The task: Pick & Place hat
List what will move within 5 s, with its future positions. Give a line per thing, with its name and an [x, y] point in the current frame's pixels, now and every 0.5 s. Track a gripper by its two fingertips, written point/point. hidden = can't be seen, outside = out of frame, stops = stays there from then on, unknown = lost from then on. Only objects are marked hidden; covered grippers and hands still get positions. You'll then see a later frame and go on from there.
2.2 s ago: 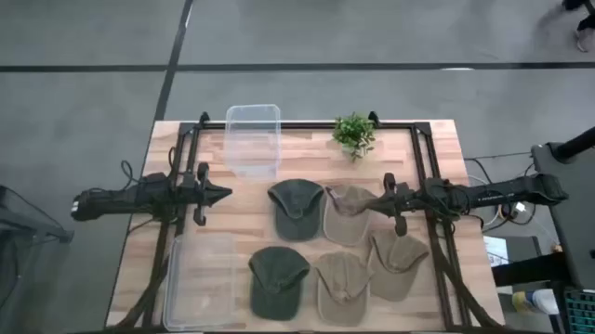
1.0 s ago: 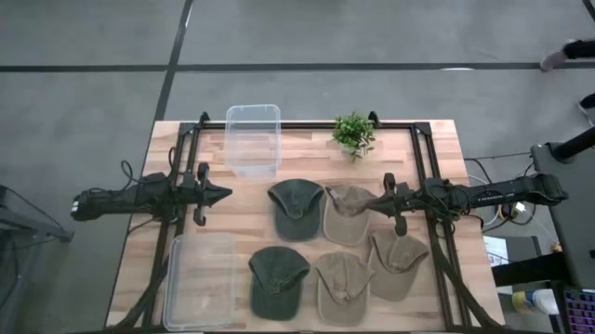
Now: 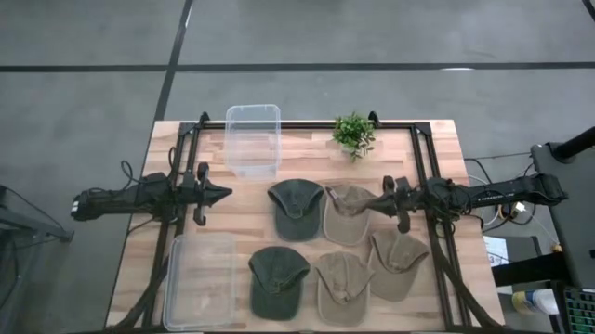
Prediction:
brown cap: [349, 213] [349, 213] [349, 213] [349, 213] [349, 213] [349, 213] [349, 213] [346, 213] [339, 216] [332, 196] [310, 159]
dark green cap: [297, 210] [297, 210] [297, 210] [297, 210] [297, 210] [297, 210] [297, 210] [297, 210] [288, 211] stops
robot's right gripper: [366, 205]/[366, 205] [368, 212]/[366, 211] [361, 207]/[363, 204] [358, 220]/[365, 219] [361, 229]/[369, 227] [369, 226]/[377, 224] [365, 226]/[373, 225] [361, 224]/[365, 223] [362, 223]/[362, 223] [355, 204]/[356, 204] [333, 173]/[334, 173]

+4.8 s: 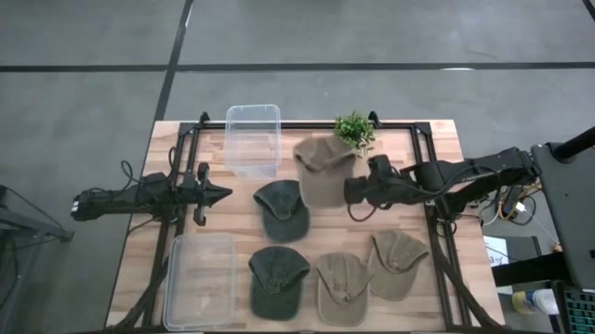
brown cap: [324, 170] [290, 144] [259, 120] [248, 123] [250, 139] [254, 145] stops
robot's right gripper: [348, 183]/[349, 183] [310, 153]/[310, 153] [278, 127]/[278, 127] [272, 134]/[272, 134] [267, 137]/[273, 136] [274, 172]/[282, 168] [304, 224]/[312, 218] [324, 275]/[333, 267] [342, 301]/[353, 295] [361, 313]/[373, 309] [361, 314]/[373, 310]

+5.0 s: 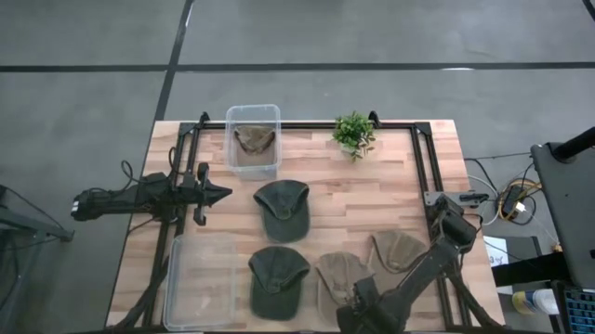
brown cap: [343, 288] [338, 287] [335, 281] [335, 252] [328, 214] [304, 168] [276, 138] [256, 122] [244, 121] [250, 139] [252, 143]
robot's right gripper: [361, 314]/[373, 310] [357, 308]/[368, 305] [359, 300]/[359, 299] [368, 276]/[369, 276] [354, 232]/[355, 232] [335, 189]/[335, 188] [299, 148]/[300, 148] [281, 127]/[282, 127] [268, 132]/[268, 132] [267, 136]/[274, 135] [280, 168]/[287, 163]

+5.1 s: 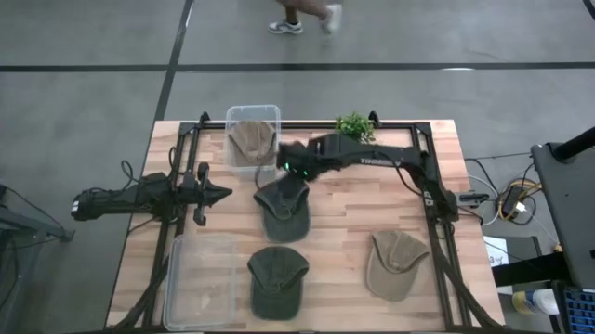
brown cap: [395, 263] [395, 263] [395, 263] [395, 263] [395, 263] [395, 263] [395, 263] [395, 263] [393, 263] [369, 232] [345, 202]
robot's right gripper: [294, 179]/[301, 174] [325, 230]/[332, 225] [346, 270]/[352, 266] [378, 308]/[384, 306] [411, 311]/[414, 309] [416, 300]/[418, 299] [402, 300]/[412, 297] [401, 298]/[415, 295] [399, 287]/[411, 284] [385, 269]/[386, 269] [364, 228]/[364, 228]

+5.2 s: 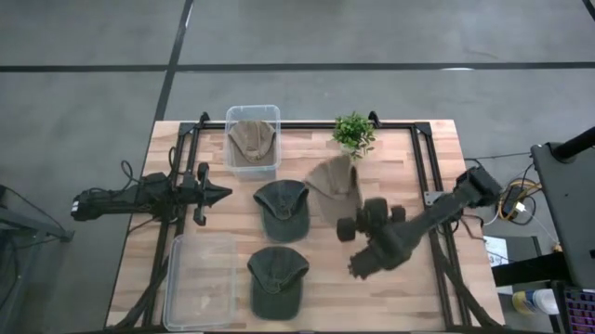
brown cap: [336, 190] [303, 151] [269, 121] [252, 119] [251, 129] [249, 138] stops
robot's right gripper: [358, 208]/[358, 208] [326, 167]/[326, 167] [291, 139]/[291, 139] [271, 135]/[271, 135] [261, 136]/[263, 136] [253, 133]/[263, 132] [271, 179]/[278, 174] [294, 237]/[294, 237] [300, 259]/[300, 259] [333, 233]/[333, 233] [372, 204]/[372, 204]

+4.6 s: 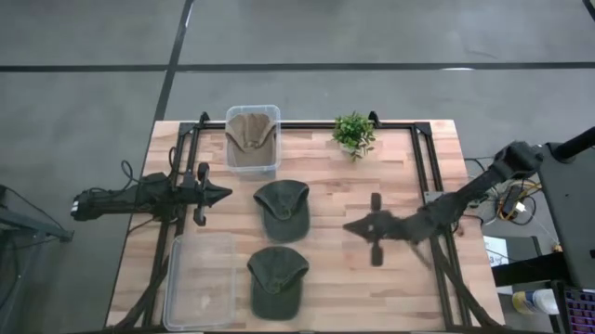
robot's left gripper: [232, 192]/[232, 192] [232, 192]/[232, 192] [232, 192]/[232, 192] [232, 192]/[232, 192] [232, 192]/[232, 192] [226, 183]/[226, 183] [229, 174]/[228, 176] [260, 191]/[264, 195] [265, 214]/[272, 217] [263, 221]/[271, 222] [263, 221]/[271, 222]
robot's right gripper: [342, 226]/[342, 226] [375, 202]/[375, 202] [378, 211]/[378, 211] stops

